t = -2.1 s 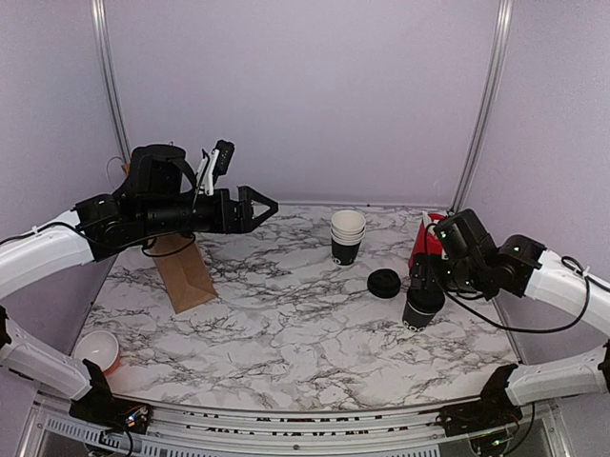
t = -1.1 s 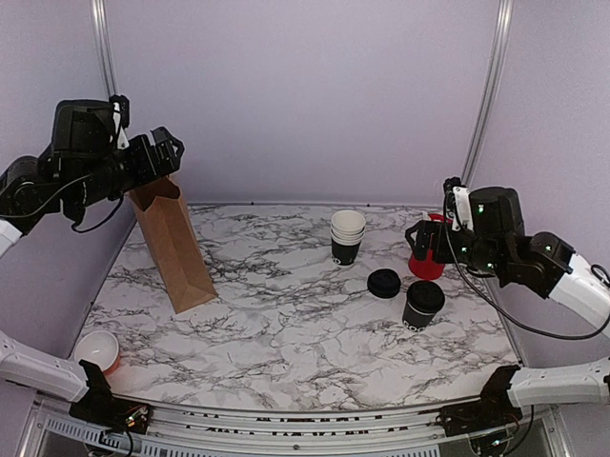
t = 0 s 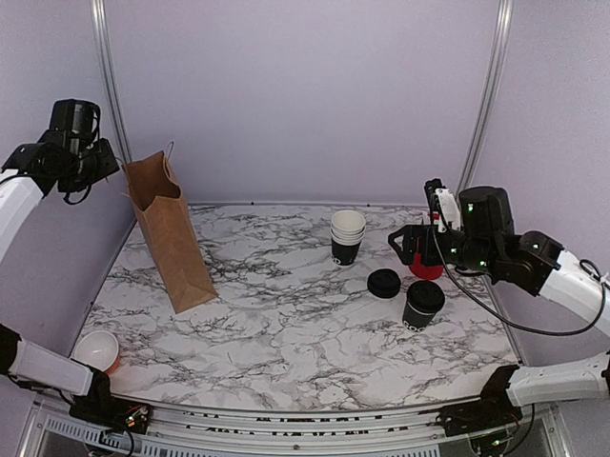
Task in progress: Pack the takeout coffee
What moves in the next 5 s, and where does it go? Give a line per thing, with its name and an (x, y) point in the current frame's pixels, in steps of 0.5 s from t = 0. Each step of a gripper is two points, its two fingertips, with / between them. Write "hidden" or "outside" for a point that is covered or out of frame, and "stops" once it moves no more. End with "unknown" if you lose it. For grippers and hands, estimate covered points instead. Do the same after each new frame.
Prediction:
brown paper bag: (172, 235) (172, 235) (172, 235) (172, 235) (172, 235) (173, 240) (187, 246) (209, 244) (247, 249) (272, 272) (253, 270)
robot's left gripper: (91, 172)/(111, 161) (107, 160)/(116, 156) (118, 145)/(119, 145) (106, 148)/(124, 139) (105, 174)/(122, 167) (148, 155)/(148, 155) (175, 160)/(175, 160) (197, 159)/(197, 159) (246, 152)/(246, 152) (253, 177)/(253, 177) (243, 175)/(243, 175)
robot's right gripper: (390, 238)/(426, 236) (382, 233)/(418, 230) (379, 225)/(415, 223) (377, 227)/(413, 225) (373, 230)/(409, 226) (371, 229)/(407, 224) (373, 236)/(409, 229) (385, 254)/(423, 248) (407, 288)/(445, 285) (411, 295)/(449, 292) (410, 294)/(448, 291)

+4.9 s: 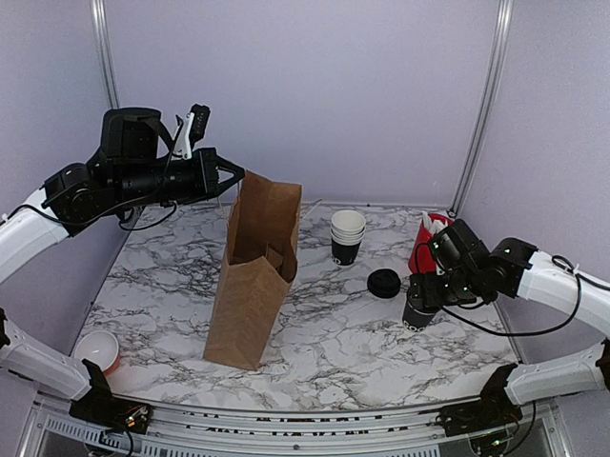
black lidded coffee cup: (422, 306) (422, 306) (422, 306) (422, 306) (420, 304) (420, 304) (420, 304) (420, 289) (418, 260) (416, 231) (374, 215)
robot's right gripper: (410, 294)/(448, 291) (410, 292)/(448, 291) (413, 292)/(449, 293) (412, 295)/(445, 295) (411, 293)/(444, 292) (410, 291)/(442, 288) (410, 293)/(438, 291) (414, 277)/(441, 276) (417, 246)/(443, 248) (420, 219)/(444, 223) (407, 154)/(429, 159)

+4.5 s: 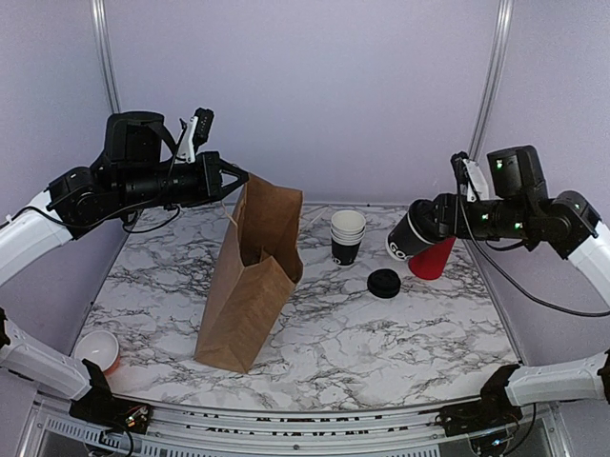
brown paper bag: (251, 273) (252, 275) (253, 276) (254, 278) (255, 282) (259, 285) (279, 284) (303, 285) (301, 283) stops
black lidded coffee cup: (416, 229) (371, 214) (326, 198) (291, 192) (296, 225) (302, 251) (311, 236) (314, 233) hidden hidden hidden
robot's left gripper: (246, 177)/(246, 177) (248, 176)/(248, 176) (254, 177)/(254, 177) (256, 179)/(256, 179) (261, 184)/(261, 184) (283, 185)/(283, 185) (319, 158)/(319, 158) (305, 196)/(305, 196) (260, 193)/(260, 193) (251, 197)/(251, 197) (250, 200)/(250, 200)
robot's right gripper: (420, 216)/(445, 219) (404, 152)/(426, 157) (343, 131)/(364, 133) (299, 177)/(321, 174) (299, 212)/(321, 206) (296, 244)/(319, 238) (298, 224)/(322, 219) (299, 234)/(324, 226) (282, 270)/(306, 258) (279, 300)/(302, 284) (282, 304)/(304, 287)

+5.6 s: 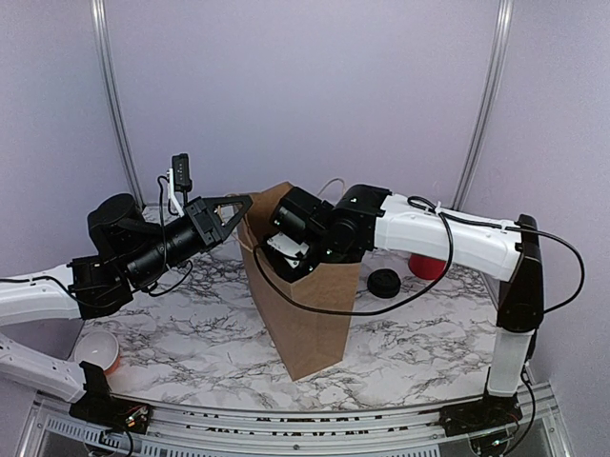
brown paper bag: (300, 280) (301, 281) (298, 284) (301, 284) (302, 282) (306, 282) (310, 280) (310, 278) (305, 279) (293, 279) (282, 277)
robot's left gripper: (250, 200)/(250, 200) (250, 200)/(250, 200) (250, 200)/(250, 200) (250, 200)/(250, 200) (248, 198)/(248, 198) (260, 208)/(260, 208) (259, 217)/(259, 217) (250, 213)/(250, 213) (246, 200)/(246, 200) (246, 191)/(246, 191) (249, 180)/(249, 180)
robot's right gripper: (284, 306)/(307, 287) (278, 306)/(311, 278) (273, 296)/(308, 269) (275, 292)/(311, 264) (275, 281)/(311, 254) (275, 276)/(312, 250) (275, 268)/(311, 249) (263, 257)/(301, 235) (265, 237)/(306, 214) (258, 206)/(301, 182) (285, 164)/(330, 144)

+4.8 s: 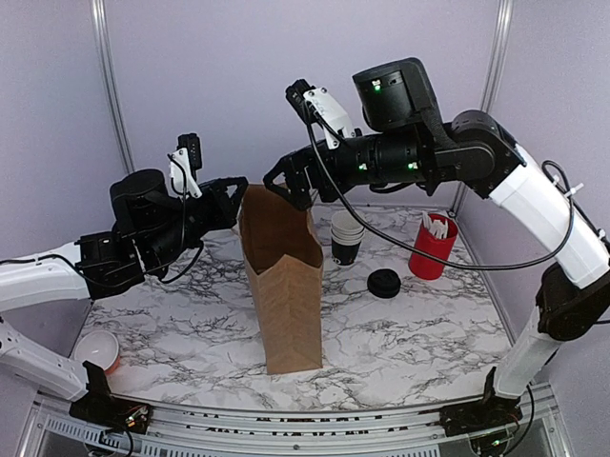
brown paper bag: (283, 278) (280, 276) (276, 274) (268, 273) (272, 275) stops
robot's left gripper: (245, 182)/(245, 182) (244, 186)/(252, 184) (220, 193)/(250, 182) (207, 192)/(243, 180) (219, 199)/(255, 188) (208, 200)/(244, 188) (181, 185)/(216, 169) (177, 184)/(212, 167) (178, 188)/(212, 172) stops
robot's right gripper: (266, 183)/(310, 159) (289, 175)/(335, 154) (301, 179)/(348, 158) (316, 174)/(364, 158) (318, 175)/(366, 161) (335, 175)/(380, 164) (367, 187)/(410, 182) (424, 202)/(458, 208) (445, 211)/(463, 215) (443, 221)/(456, 224) (446, 223)/(450, 224)

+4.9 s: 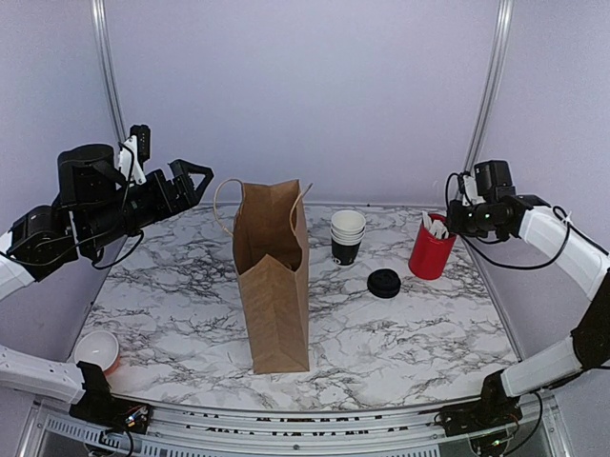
white wrapped straw: (438, 236) (438, 236) (448, 224) (458, 198) (466, 173) (465, 150) (454, 129) (433, 112) (364, 101) (333, 129) (305, 164)
robot's right gripper: (445, 222)/(451, 223) (453, 223)/(454, 223) (463, 200)/(464, 200) (467, 177)/(467, 177) (486, 150)/(486, 150) (487, 133)/(488, 133) (481, 118)/(481, 118) (467, 102)/(467, 102) (409, 85)/(409, 85) (373, 95)/(373, 95) (355, 126)/(355, 126)

